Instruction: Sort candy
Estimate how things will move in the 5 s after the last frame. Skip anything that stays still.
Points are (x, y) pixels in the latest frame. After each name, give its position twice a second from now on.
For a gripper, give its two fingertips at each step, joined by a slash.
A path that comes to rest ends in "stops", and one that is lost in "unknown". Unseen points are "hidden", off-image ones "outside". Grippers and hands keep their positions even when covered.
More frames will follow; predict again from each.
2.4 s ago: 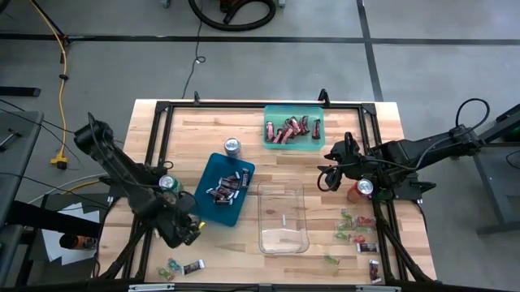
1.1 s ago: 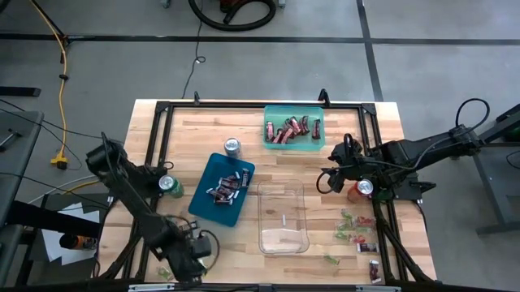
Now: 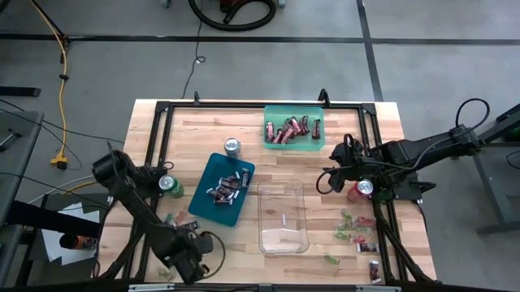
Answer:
robot's left gripper: (197, 256)/(197, 256) (220, 194)/(220, 194) (227, 170)/(227, 170) (230, 209)/(230, 209) (228, 211)/(228, 212) (226, 200)/(227, 209) (232, 140)/(232, 149) stops
robot's right gripper: (323, 169)/(329, 159) (314, 168)/(320, 158) (313, 167)/(319, 158) (313, 167)/(319, 158) (314, 167)/(320, 158) (313, 175)/(318, 166) (313, 186)/(315, 178) (344, 254)/(350, 247) (371, 275)/(380, 266) (371, 276)/(379, 267) (376, 268)/(377, 267)

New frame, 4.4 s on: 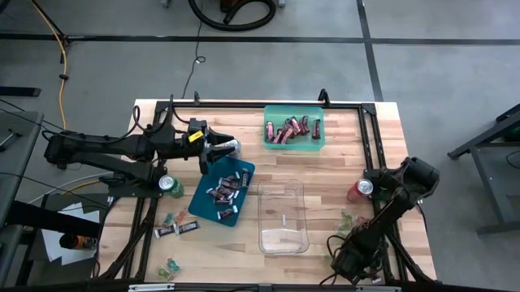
dark brown wrapped chocolate bar: (375, 271) hidden hidden hidden hidden (228, 180) (228, 181) (228, 180) (230, 177) stops
robot's left gripper: (234, 139)/(235, 148) (234, 139)/(235, 148) (230, 133)/(232, 141) (229, 131)/(232, 139) stops
robot's right gripper: (370, 277)/(379, 267) (376, 270)/(378, 266) (361, 260)/(361, 259) (287, 188)/(287, 188) (243, 168)/(243, 168) (226, 183)/(226, 182) (232, 183)/(232, 183) (227, 184)/(228, 177) (228, 180)/(231, 170) (257, 174)/(258, 165) (292, 190)/(293, 183)

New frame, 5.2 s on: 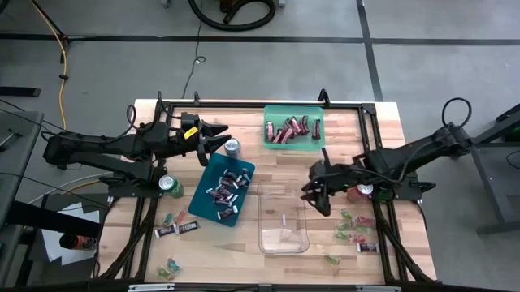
robot's left gripper: (228, 128)/(231, 136) (228, 128)/(231, 136) (229, 129)/(231, 135) (224, 188)/(224, 198) (184, 226)/(183, 238) (186, 225)/(186, 236) (188, 229)/(188, 238) (182, 233)/(182, 233) (181, 237)/(181, 237) (182, 241)/(183, 249) (183, 234)/(186, 245)
robot's right gripper: (301, 198)/(302, 191) (311, 216)/(312, 210) (312, 215)/(313, 209) (312, 215)/(313, 208) (311, 207)/(312, 200) (311, 207)/(312, 200) (312, 206)/(313, 199) (312, 206)/(313, 199) (311, 204)/(312, 197) stops

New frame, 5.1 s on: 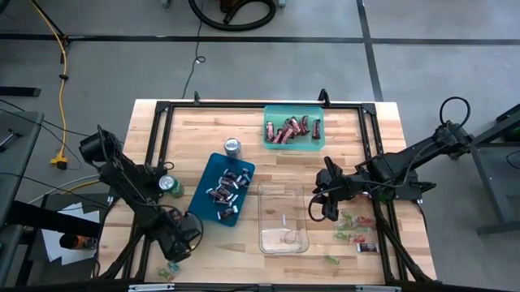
dark brown wrapped chocolate bar: hidden hidden (184, 241) (184, 241) hidden hidden hidden (196, 237) stops
robot's left gripper: (183, 232)/(186, 242) (186, 232)/(186, 232) (187, 232)/(187, 232) (184, 248)/(184, 253) (192, 236)/(189, 249) (191, 234)/(190, 240) (192, 235)/(192, 235) (192, 234)/(192, 234) (188, 235)/(187, 242) (192, 228)/(187, 239) (193, 234)/(193, 234)
robot's right gripper: (312, 201)/(314, 193) (312, 201)/(314, 193) (312, 201)/(314, 193) (312, 199)/(313, 192) (310, 195)/(312, 188) (312, 191)/(315, 184) stops

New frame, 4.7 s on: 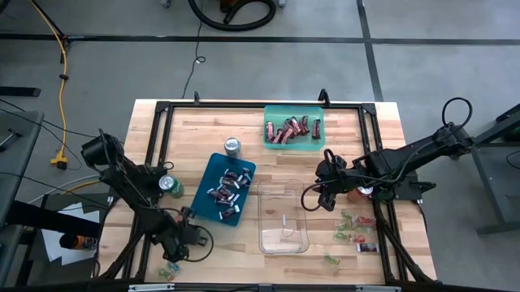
dark brown wrapped chocolate bar: (196, 238) (200, 233) (214, 223) (223, 196) (230, 177) (218, 194) (213, 200) stops
robot's left gripper: (190, 233)/(189, 235) (194, 235)/(194, 235) (206, 227)/(206, 227) (229, 176)/(229, 176) (219, 184)/(219, 184) (215, 191)/(215, 191) (223, 183)/(225, 190) (221, 179)/(222, 188) (220, 174)/(221, 183) (220, 166)/(223, 175) (220, 166)/(223, 175)
robot's right gripper: (313, 189)/(316, 183) (313, 189)/(316, 183) (313, 189)/(316, 182) (312, 189)/(315, 182) (313, 189)/(315, 182) (313, 189)/(315, 182) (313, 189)/(315, 182) (312, 189)/(315, 182) (321, 209)/(323, 203) (354, 253)/(356, 245) (376, 263)/(378, 255)

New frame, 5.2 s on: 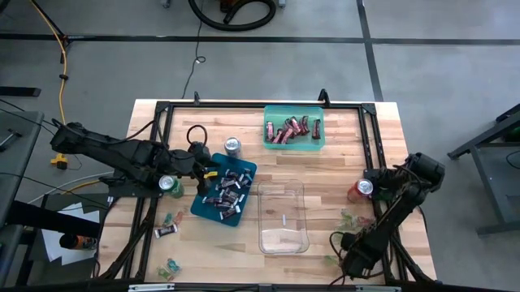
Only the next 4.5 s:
dark brown wrapped chocolate bar: hidden hidden hidden (367, 266) (359, 258) (291, 210) (247, 186) (224, 178) (222, 173) (222, 171)
robot's left gripper: (221, 166)/(224, 175) (223, 165)/(226, 174) (223, 165)/(226, 174) (223, 165)/(225, 174) (223, 165)/(225, 174) (223, 165)/(225, 174) (222, 159)/(223, 168) (213, 138)/(215, 147) stops
robot's right gripper: (371, 260)/(375, 249) (369, 257)/(373, 243) (372, 251)/(374, 244) (373, 252)/(373, 252) (346, 246)/(346, 246) (269, 190)/(269, 190) (240, 176)/(240, 176) (229, 178)/(229, 177) (227, 183)/(231, 173) (251, 179)/(252, 164)

